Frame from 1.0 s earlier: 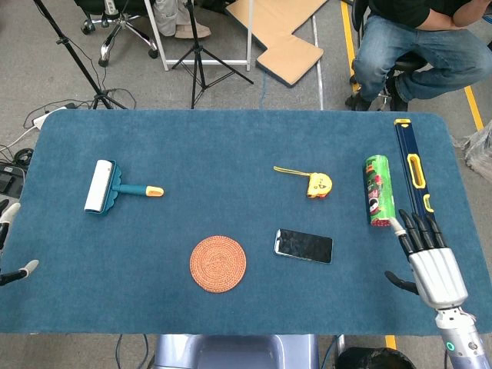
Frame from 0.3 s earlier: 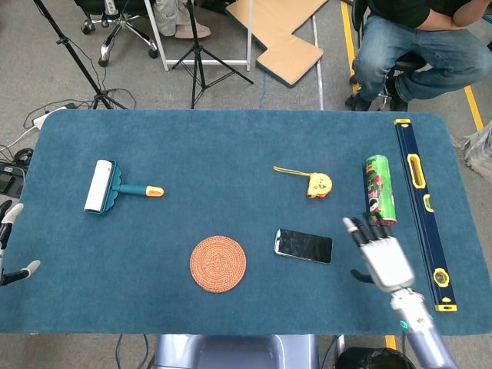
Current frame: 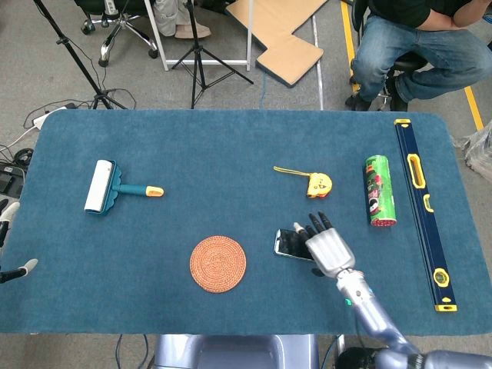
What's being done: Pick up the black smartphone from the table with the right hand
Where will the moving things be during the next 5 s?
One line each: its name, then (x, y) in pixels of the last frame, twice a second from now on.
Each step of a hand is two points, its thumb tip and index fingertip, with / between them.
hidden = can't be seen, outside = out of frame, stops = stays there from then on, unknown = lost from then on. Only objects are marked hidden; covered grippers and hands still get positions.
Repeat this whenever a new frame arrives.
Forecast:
black smartphone with light blue back: (304, 246) (304, 246) (304, 246) (304, 246) (295, 244) (280, 236) (273, 224) (273, 229) (278, 229) (278, 233) (278, 233)
left robot hand: (37, 260)/(19, 203) (38, 259)/(21, 202) (38, 259)/(22, 201) (38, 259)/(22, 201) (38, 258)/(22, 201) (38, 259)/(22, 201) (42, 261)/(27, 204) stops
right robot hand: (312, 270)/(294, 223) (293, 258)/(278, 226) (295, 256)/(282, 227) (298, 257)/(287, 228) (288, 254)/(281, 224) (271, 251)/(271, 212) (268, 232)/(271, 201) (270, 231)/(272, 205) (287, 223)/(291, 191) (309, 224)/(313, 179) (321, 235)/(324, 180)

